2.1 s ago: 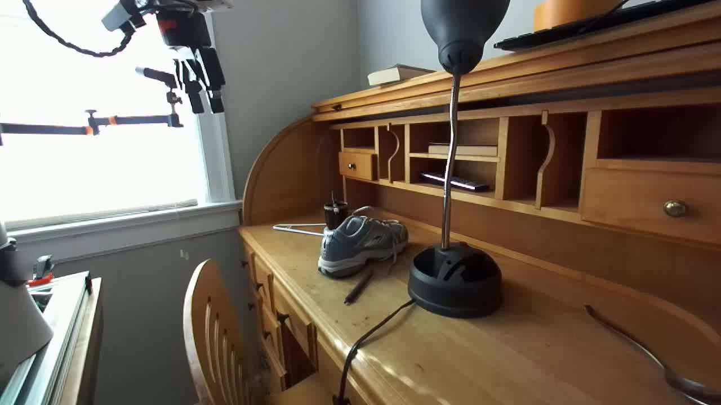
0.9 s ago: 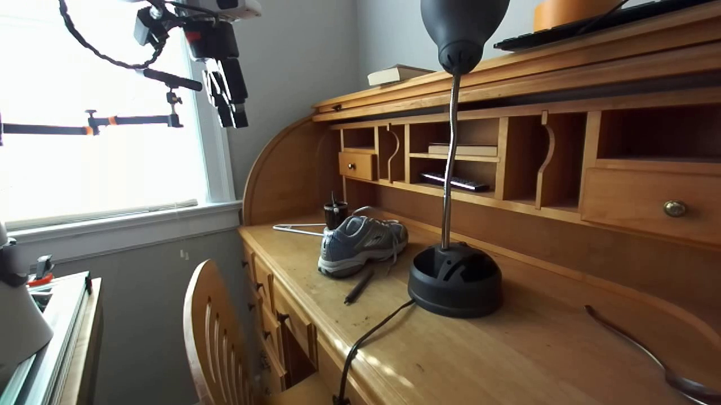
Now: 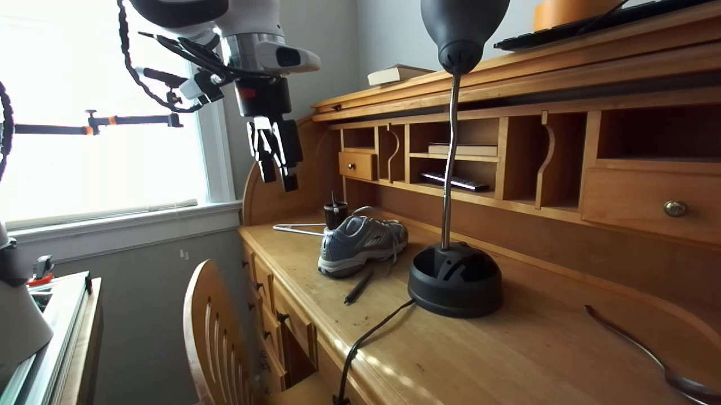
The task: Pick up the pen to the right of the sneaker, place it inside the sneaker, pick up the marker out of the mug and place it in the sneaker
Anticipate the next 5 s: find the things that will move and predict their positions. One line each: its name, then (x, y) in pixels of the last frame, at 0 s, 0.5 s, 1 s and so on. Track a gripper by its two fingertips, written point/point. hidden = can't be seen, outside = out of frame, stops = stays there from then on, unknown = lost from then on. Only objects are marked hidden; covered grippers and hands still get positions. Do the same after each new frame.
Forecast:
black pen: (358, 287) (358, 287) (358, 287) (358, 287) (358, 287) (358, 287) (358, 287) (358, 287) (360, 287) (362, 285) (346, 261)
gripper: (292, 192)/(272, 184) (312, 209)/(278, 203) (315, 213)/(281, 207) (324, 237)/(289, 227) (341, 255)/(303, 245) (352, 268)/(313, 257) (360, 283)/(322, 272) (363, 294)/(332, 284) (358, 299)/(348, 296) (356, 297)/(349, 295) (344, 273)/(336, 272)

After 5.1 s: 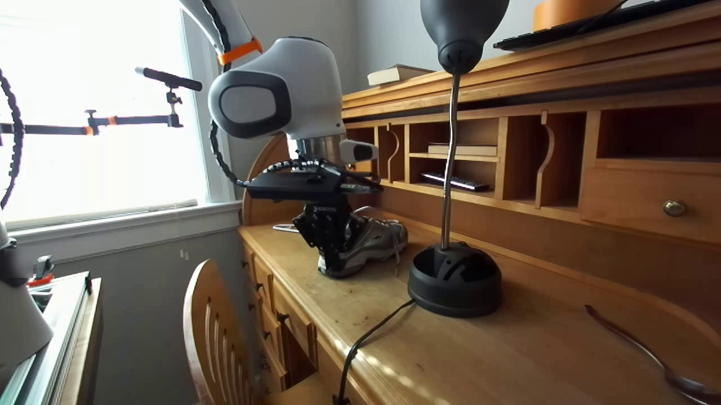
black pen: (344, 258) (325, 228) (318, 210) (322, 210) (326, 213) (328, 219) (328, 222) (330, 224) stops
gripper: (341, 270)/(334, 269) (329, 234)/(321, 234) (323, 219)/(315, 219) (326, 219)/(318, 218) stops

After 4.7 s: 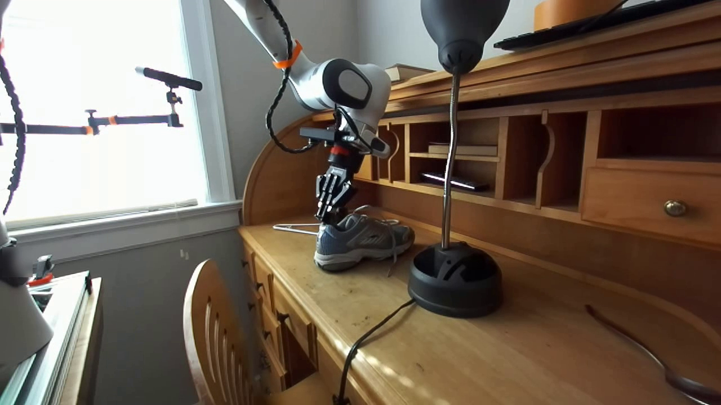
gripper: (326, 222)/(322, 221) (327, 223)/(318, 218) (330, 209)/(311, 202) (336, 198)/(311, 193) (334, 196)/(307, 193) (335, 191)/(308, 190) (333, 188)/(305, 188) (340, 189)/(313, 190) (340, 192)/(314, 193) (336, 196)/(319, 196) (335, 195)/(330, 195)

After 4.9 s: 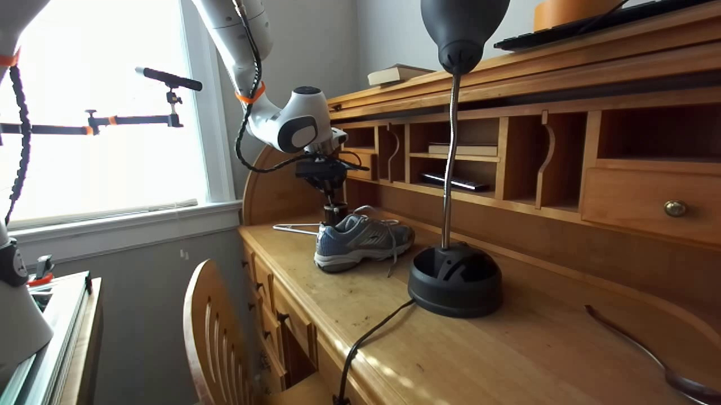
gray marker with black cap: (335, 208) (337, 203) (336, 190) (326, 181) (329, 186) (326, 188) (330, 188) (332, 191) (333, 194) (333, 198) (336, 200)
gripper: (334, 196)/(327, 196) (339, 190)/(335, 190) (337, 174)/(333, 175) (326, 162)/(322, 163) (333, 166)/(329, 167) (330, 170)/(326, 171) (336, 168)/(331, 168) (341, 169)/(336, 170) (341, 175)/(336, 175) (342, 177)/(337, 177) (346, 179)/(341, 179)

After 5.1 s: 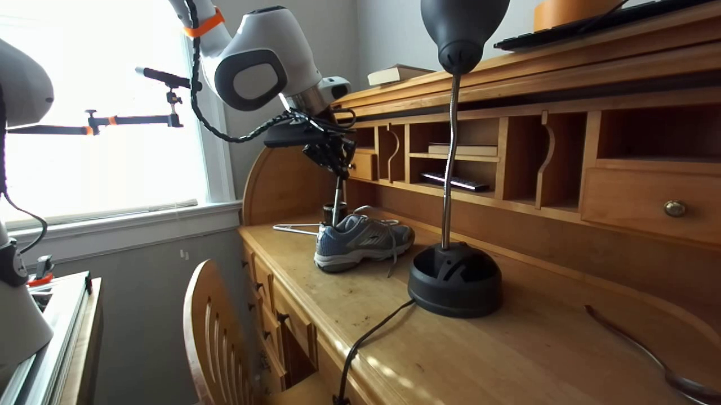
gray marker with black cap: (337, 200) (337, 202) (340, 217) (342, 225) stops
gripper: (346, 180)/(341, 180) (346, 182)/(341, 182) (346, 184)/(339, 185) (354, 182)/(329, 183) (350, 179)/(322, 178) (328, 184)/(306, 174) (322, 180)/(304, 171) (320, 165)/(306, 162) (315, 147)/(302, 148) (317, 149)/(300, 148) (329, 172)/(309, 169)

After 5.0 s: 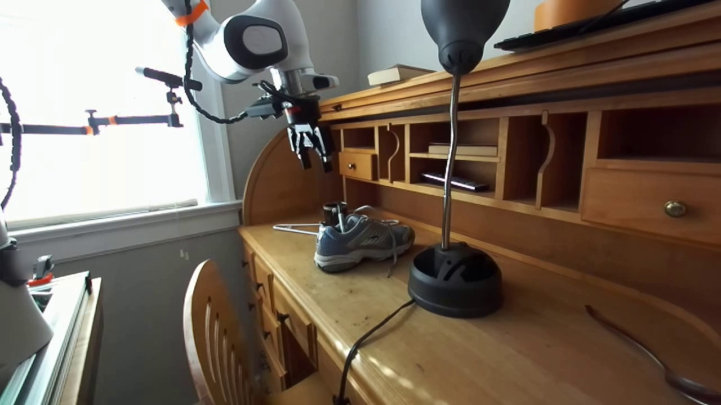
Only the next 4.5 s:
gripper: (329, 172)/(309, 169) (345, 190)/(321, 188) (355, 200)/(327, 201) (352, 207)/(338, 209) (350, 206)/(346, 206) (352, 202)/(349, 203) (355, 200)/(352, 201) (356, 206)/(346, 207) (359, 198)/(335, 200) (345, 195)/(323, 193)

